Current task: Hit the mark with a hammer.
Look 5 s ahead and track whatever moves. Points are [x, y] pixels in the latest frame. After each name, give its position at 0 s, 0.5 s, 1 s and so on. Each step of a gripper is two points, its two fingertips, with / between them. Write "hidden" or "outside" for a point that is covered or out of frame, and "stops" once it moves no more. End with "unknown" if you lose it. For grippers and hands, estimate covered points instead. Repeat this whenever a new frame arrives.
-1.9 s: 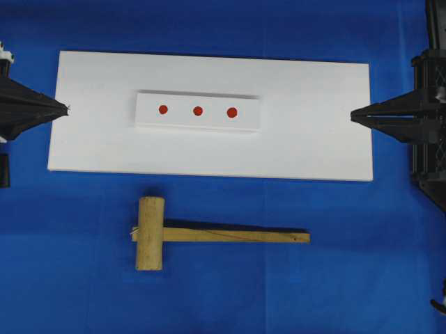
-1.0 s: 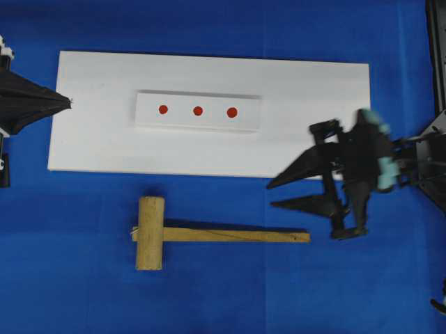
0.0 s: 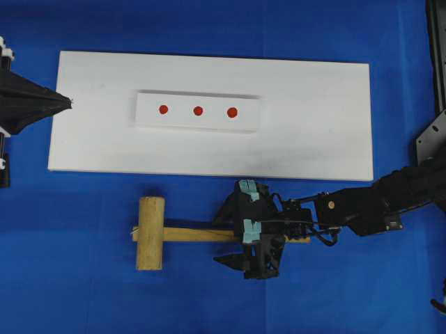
wooden hammer: [221, 235] [221, 235] [222, 237] [227, 205] [233, 173] [237, 142] [236, 120] [233, 104] [229, 98] stops
left gripper: [72, 100]/[72, 106] [72, 101]/[72, 107] [72, 102]/[72, 108] [72, 102]/[72, 109] [73, 103]/[73, 109] [73, 104]/[73, 110] [73, 104]/[73, 110] [73, 102]/[73, 109] [73, 98]/[73, 106] [74, 84]/[73, 109] [90, 74]/[90, 109]
right gripper: [212, 223]/[213, 259] [208, 226]/[208, 244] [206, 230]/[206, 245] [210, 198]/[210, 213] [215, 165]/[215, 180] [219, 134]/[218, 149] [218, 111]/[219, 128] [216, 95]/[218, 112] [210, 88]/[213, 106] stops

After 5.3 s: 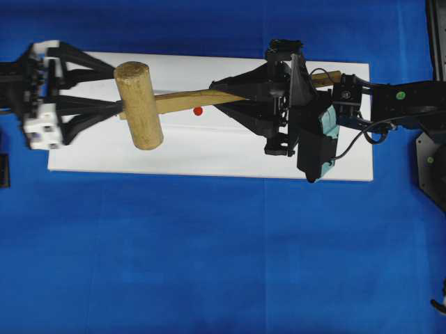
wooden hammer: [229, 96] [229, 96] [229, 95] [228, 96] [227, 100] [227, 101] [225, 105] stops
left gripper: [118, 72]/[123, 106] [140, 73]/[146, 103] [154, 78]/[157, 99] [154, 78]/[157, 100] [152, 79]/[156, 106] [152, 79]/[156, 110] [151, 82]/[153, 114] [151, 83]/[153, 115] [134, 81]/[136, 116] [114, 78]/[116, 118] [92, 77]/[93, 121]
right gripper: [209, 87]/[213, 104] [209, 87]/[213, 104] [209, 86]/[213, 104] [210, 84]/[213, 107] [215, 79]/[217, 119] [215, 85]/[215, 126] [211, 84]/[211, 126] [212, 96]/[210, 115] [214, 101]/[212, 113] [217, 103]/[215, 115] [220, 102]/[218, 113]

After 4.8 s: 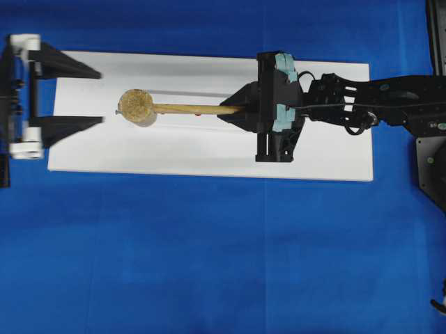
wooden hammer: [226, 110] [228, 103] [229, 96] [232, 96] [243, 108] [256, 110] [269, 112] [285, 106] [299, 105] [307, 111] [305, 117]
left gripper: [102, 76]/[103, 120] [76, 80]/[78, 124] [56, 83]/[57, 127] stops
right gripper: [219, 105]/[217, 116] [222, 98]/[219, 109] [224, 91]/[221, 102] [229, 91]/[226, 103] [242, 103]/[239, 116] [256, 105]/[251, 118] [270, 107]/[263, 120] [285, 101]/[276, 115] [299, 99]/[290, 113] [305, 107]/[296, 119] [304, 113]/[296, 126]

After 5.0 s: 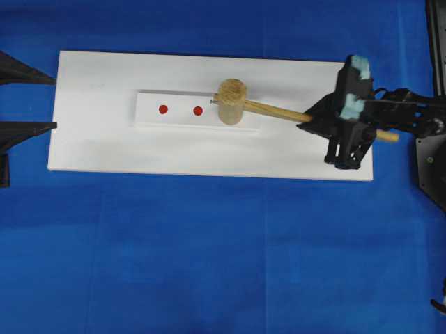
wooden hammer: [305, 118] [309, 111] [270, 111] [236, 110] [226, 109] [226, 109] [226, 109] [227, 109] [227, 109] [217, 118] [199, 134]
left gripper: [56, 82]/[57, 125] [56, 82]/[57, 125] [56, 82]/[58, 126] [57, 83]/[58, 126] [64, 81]/[65, 124] [99, 76]/[102, 119] [134, 72]/[139, 114] [151, 76]/[156, 112] [152, 80]/[156, 111] [147, 83]/[153, 113] [139, 87]/[148, 117]
right gripper: [304, 113]/[296, 126] [307, 106]/[300, 120] [269, 106]/[263, 119] [235, 106]/[230, 119] [224, 104]/[220, 117] [224, 105]/[220, 117] [224, 105]/[220, 117] [225, 105]/[220, 118] [225, 105]/[220, 118] [224, 103]/[219, 123] [221, 98]/[217, 132]

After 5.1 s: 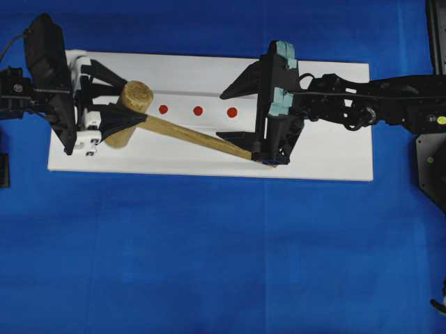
wooden hammer: [195, 137] [201, 130] [202, 127] [202, 127] [204, 130] [207, 134] [238, 134] [255, 151] [243, 194] [231, 224] [224, 233]
left gripper: [137, 88]/[147, 118] [141, 106]/[144, 110] [140, 104]/[142, 109] [138, 105]/[140, 109] [136, 106]/[138, 110] [133, 106]/[136, 111] [98, 103]/[102, 111] [73, 97]/[78, 115] [74, 88]/[77, 121] [75, 85]/[77, 125] [74, 86]/[77, 126]
right gripper: [220, 97]/[216, 134] [218, 104]/[215, 141] [212, 107]/[209, 144] [205, 119]/[205, 135] [206, 123]/[206, 138] [209, 125]/[209, 142] [236, 126]/[235, 142] [251, 143]/[250, 160] [241, 186]/[240, 202] [228, 216]/[227, 232] [218, 225]/[217, 240]

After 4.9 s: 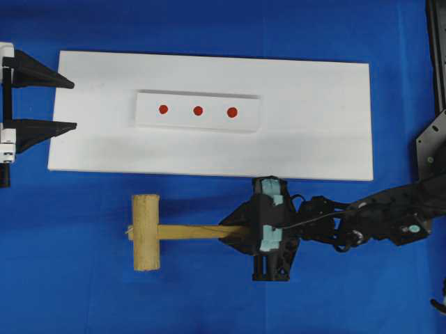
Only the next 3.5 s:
left gripper: [75, 86]/[77, 126] [74, 87]/[77, 127] [74, 87]/[77, 127] [74, 88]/[77, 127] [74, 87]/[76, 127] [73, 86]/[75, 127] [69, 85]/[71, 126] [63, 82]/[66, 125]
right gripper: [219, 224]/[218, 239] [215, 229]/[215, 243] [224, 228]/[224, 241] [224, 227]/[224, 241] [225, 206]/[227, 238] [237, 147]/[238, 191] [281, 96]/[280, 141] [322, 83]/[319, 127]

